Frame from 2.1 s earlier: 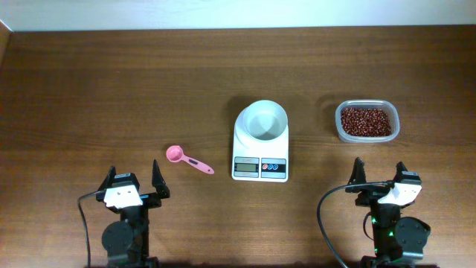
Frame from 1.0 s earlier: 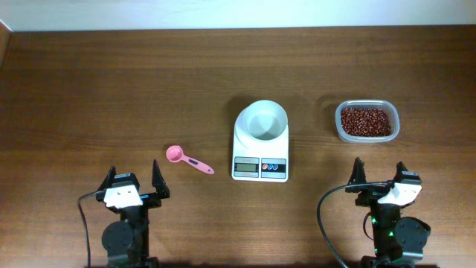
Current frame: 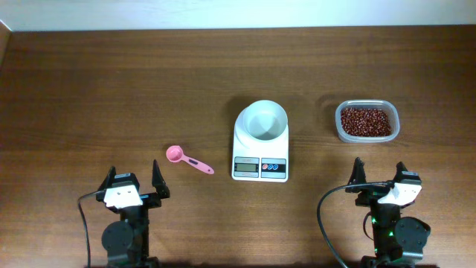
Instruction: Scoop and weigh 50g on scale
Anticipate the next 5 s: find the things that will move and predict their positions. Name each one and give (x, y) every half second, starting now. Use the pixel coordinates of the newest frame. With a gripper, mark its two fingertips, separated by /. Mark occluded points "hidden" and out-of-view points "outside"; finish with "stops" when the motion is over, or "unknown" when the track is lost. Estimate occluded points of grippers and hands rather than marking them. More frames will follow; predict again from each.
robot's left gripper: (115, 167)/(155, 161) (115, 167)/(155, 161) (120, 161)/(161, 160) (111, 147)/(154, 144) (131, 120)/(169, 117) (141, 135)/(173, 121) (143, 177)/(161, 148) (157, 174)/(167, 155) (158, 166)/(167, 150) (163, 170)/(171, 156) (165, 169)/(172, 158)

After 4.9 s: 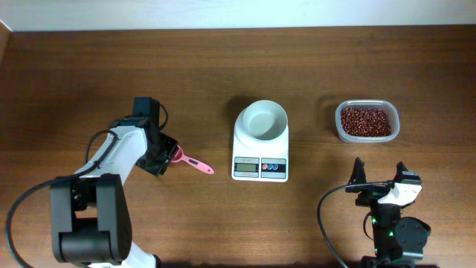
pink measuring scoop: (187, 159) (187, 159) (187, 160) (187, 161) (186, 160) (186, 160) (189, 157) (198, 157) (219, 163) (226, 166) (233, 170)
robot's left gripper: (165, 169)/(172, 158) (170, 166)/(176, 157) (169, 165)/(175, 157) (173, 163)/(173, 163) (174, 168)/(174, 168) (165, 158)/(165, 158) (172, 160)/(172, 160) (182, 160)/(182, 160) (205, 165)/(205, 165) (216, 170)/(216, 170) (220, 175)/(220, 175)
robot's right gripper: (359, 159)/(398, 164) (359, 159)/(398, 164) (359, 159)/(398, 164) (359, 159)/(398, 164) (359, 159)/(398, 164) (359, 159)/(398, 164) (330, 169)/(344, 168) (326, 170)/(346, 163) (284, 172)/(294, 164) (233, 168)/(248, 168) (234, 168)/(243, 170)

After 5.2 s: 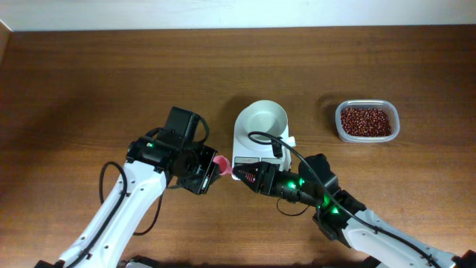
pink measuring scoop: (236, 171) (237, 172) (239, 173) (239, 175) (242, 179) (272, 175) (309, 166) (346, 153) (371, 155) (382, 149) (388, 134)
robot's left gripper: (220, 175)/(220, 175) (220, 175)/(220, 175) (223, 178)/(223, 178) (222, 181)/(222, 181) (217, 191)/(224, 172) (209, 199)/(222, 162) (206, 197)/(223, 162) (200, 166)/(220, 153) (212, 152)/(212, 152) (202, 143)/(239, 146) (216, 143)/(254, 152)
robot's right gripper: (235, 170)/(241, 171) (234, 172)/(239, 175) (235, 173)/(238, 175) (235, 175)/(237, 176) (237, 177)/(237, 177) (266, 189)/(266, 189) (316, 174)/(316, 174) (344, 154)/(344, 154) (368, 149)/(369, 149) (392, 156)/(392, 156) (389, 138)/(389, 138)

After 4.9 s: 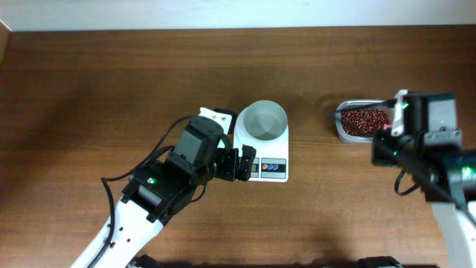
pink measuring scoop: (388, 137) (388, 126) (396, 113) (396, 118) (394, 120) (391, 122) (388, 123) (382, 127) (377, 129) (381, 127) (385, 124)
robot's right gripper: (388, 141)/(388, 141) (381, 129)/(381, 129) (390, 112)/(390, 112) (395, 114)/(395, 114) (385, 126)/(386, 126) (378, 127)/(379, 127) (387, 125)/(387, 125) (378, 129)/(378, 129) (367, 128)/(367, 128) (386, 128)/(386, 128) (387, 123)/(387, 123)

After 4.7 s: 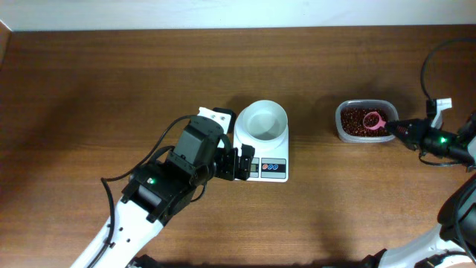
pink measuring scoop: (385, 126) (384, 122) (385, 120) (386, 119) (383, 117) (378, 119) (369, 122) (359, 126) (358, 126) stops
robot's left gripper: (215, 143)/(253, 151) (215, 143)/(253, 151) (215, 143)/(253, 151) (215, 143)/(253, 151) (215, 143)/(253, 151) (215, 143)/(253, 151) (215, 143)/(253, 151) (215, 143)/(253, 151) (217, 141)/(246, 147) (242, 160)/(242, 160) (259, 168)/(259, 168)
robot's right gripper: (386, 125)/(387, 125) (387, 123)/(387, 123) (388, 123)/(388, 123) (389, 120)/(389, 120) (388, 118)/(387, 118) (385, 121)/(385, 121) (383, 127)/(382, 127) (365, 127)/(365, 127) (364, 127)/(364, 127) (360, 127)/(360, 128) (360, 127)/(360, 128)

